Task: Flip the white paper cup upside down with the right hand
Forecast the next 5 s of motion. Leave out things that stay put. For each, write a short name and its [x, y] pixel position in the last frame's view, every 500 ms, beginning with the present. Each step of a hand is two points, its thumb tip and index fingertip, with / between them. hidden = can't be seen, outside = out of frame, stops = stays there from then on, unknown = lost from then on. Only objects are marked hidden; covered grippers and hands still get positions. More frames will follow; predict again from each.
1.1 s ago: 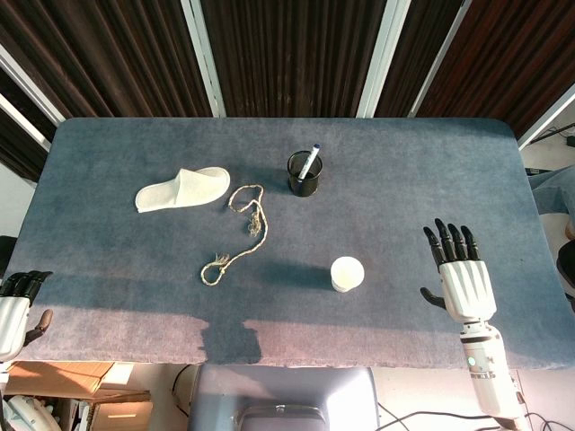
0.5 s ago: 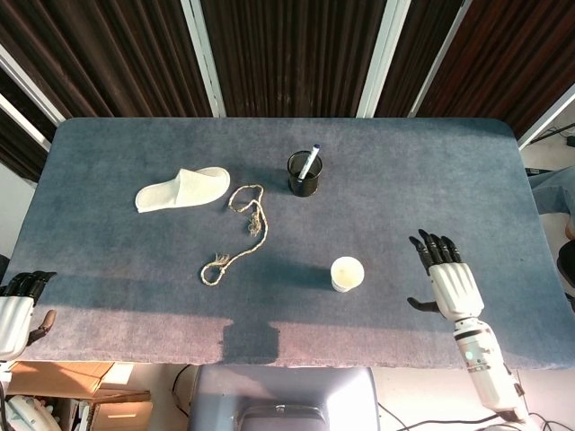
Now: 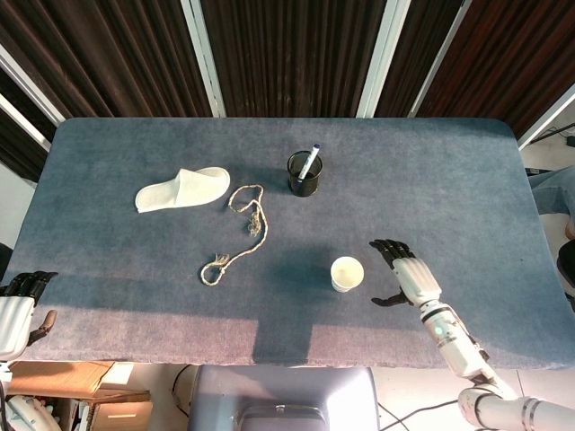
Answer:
white paper cup: [347, 274] [347, 274] [348, 277] [353, 277] [370, 274] [382, 279] [382, 279] [382, 279] [382, 279] [379, 274] [374, 266]
right robot hand: [372, 300]/[369, 243] [351, 297]/[350, 254] [351, 294]/[351, 259] [362, 291]/[358, 260] [376, 284]/[367, 255] [385, 291]/[368, 262] [393, 298]/[367, 244] [399, 294]/[383, 252] [400, 288]/[388, 257] [394, 278]/[381, 254] [389, 267]/[369, 251]

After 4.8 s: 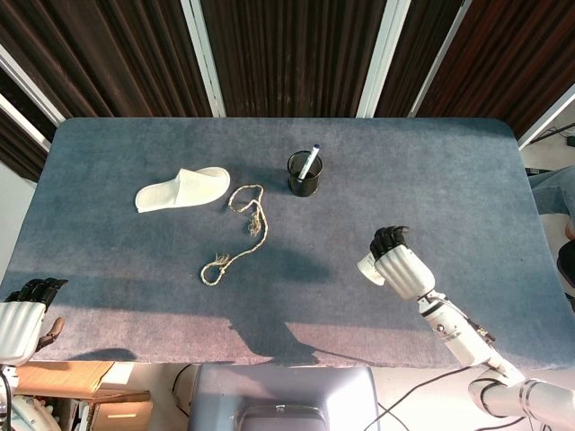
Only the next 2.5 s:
white paper cup: [376, 265] [372, 267] [369, 275] [368, 286] stops
right robot hand: [390, 268]/[373, 250] [387, 264]/[362, 252] [387, 262]/[356, 251] [385, 269]/[352, 244] [394, 277]/[374, 232] [420, 278]/[417, 215]

